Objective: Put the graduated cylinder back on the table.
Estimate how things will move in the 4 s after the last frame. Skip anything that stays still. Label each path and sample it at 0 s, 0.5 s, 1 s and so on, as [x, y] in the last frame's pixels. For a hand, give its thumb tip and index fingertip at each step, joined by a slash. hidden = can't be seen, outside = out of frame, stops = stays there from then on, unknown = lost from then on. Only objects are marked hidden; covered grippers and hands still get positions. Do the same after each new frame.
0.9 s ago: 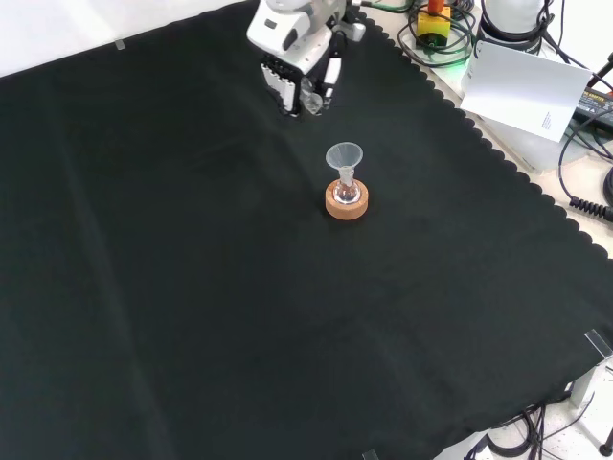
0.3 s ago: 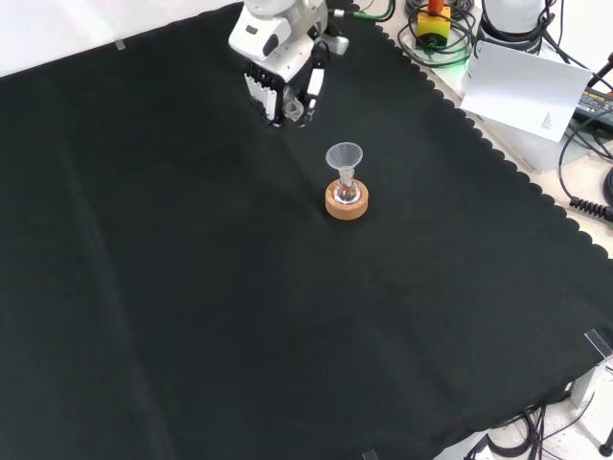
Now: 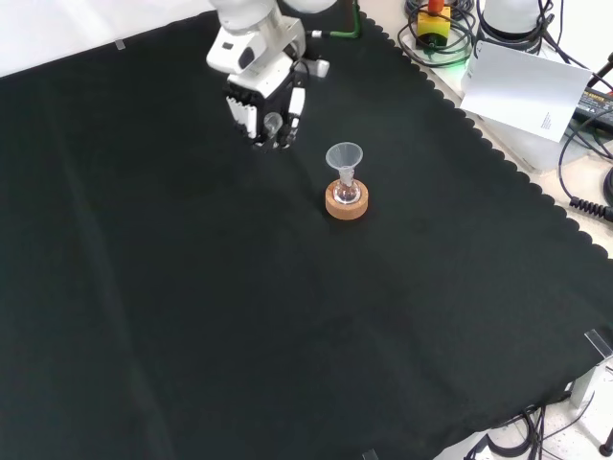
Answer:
clear glass graduated cylinder: [272, 128] [242, 150] [225, 160] [208, 169] [196, 176] stops
white robot hand: [284, 145]/[261, 144] [257, 164]/[235, 163] [237, 172]/[216, 172] [218, 181]/[197, 181] [205, 188]/[184, 187] [203, 190]/[181, 189] [204, 187]/[178, 189] [205, 176]/[164, 178] [207, 164]/[148, 165]

